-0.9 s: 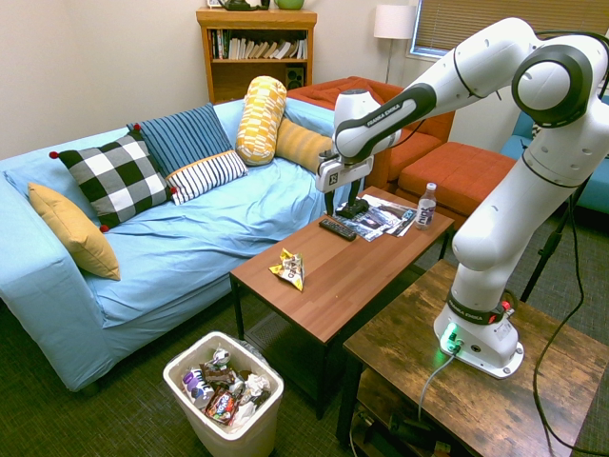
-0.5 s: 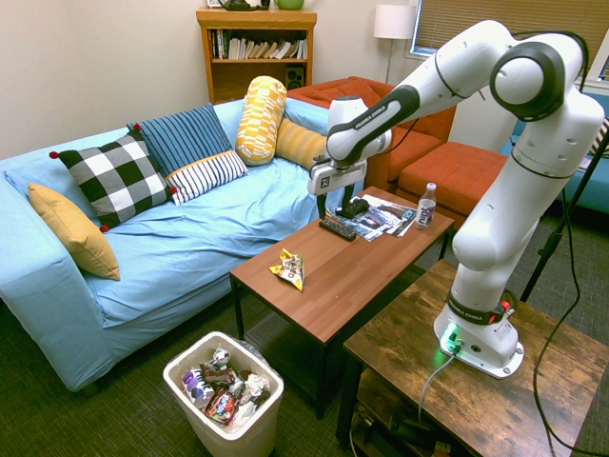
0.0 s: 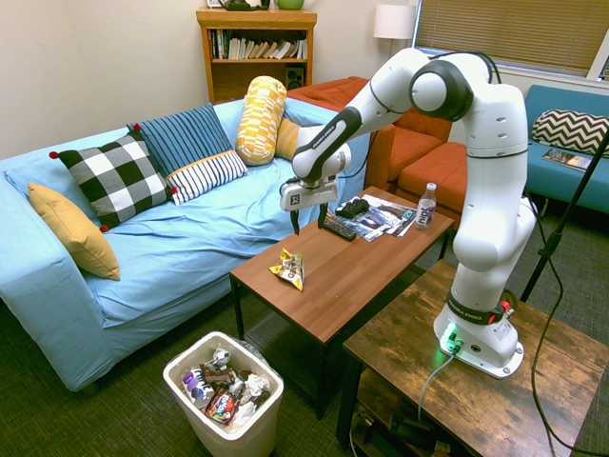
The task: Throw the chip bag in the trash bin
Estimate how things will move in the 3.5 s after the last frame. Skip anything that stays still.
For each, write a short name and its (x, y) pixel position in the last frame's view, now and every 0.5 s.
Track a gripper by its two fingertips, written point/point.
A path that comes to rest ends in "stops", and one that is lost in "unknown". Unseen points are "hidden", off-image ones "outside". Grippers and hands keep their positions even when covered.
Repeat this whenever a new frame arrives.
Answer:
yellow chip bag: (289, 269) (289, 269) (289, 270) (290, 270) (290, 269) (278, 267) (249, 305) (233, 352)
robot gripper: (297, 235)/(320, 228) (290, 257)/(313, 250) (291, 265)/(311, 259) (293, 267)/(308, 263) (297, 266)/(304, 264) (287, 264)/(290, 262) (259, 298)/(262, 296) (242, 342)/(245, 340)

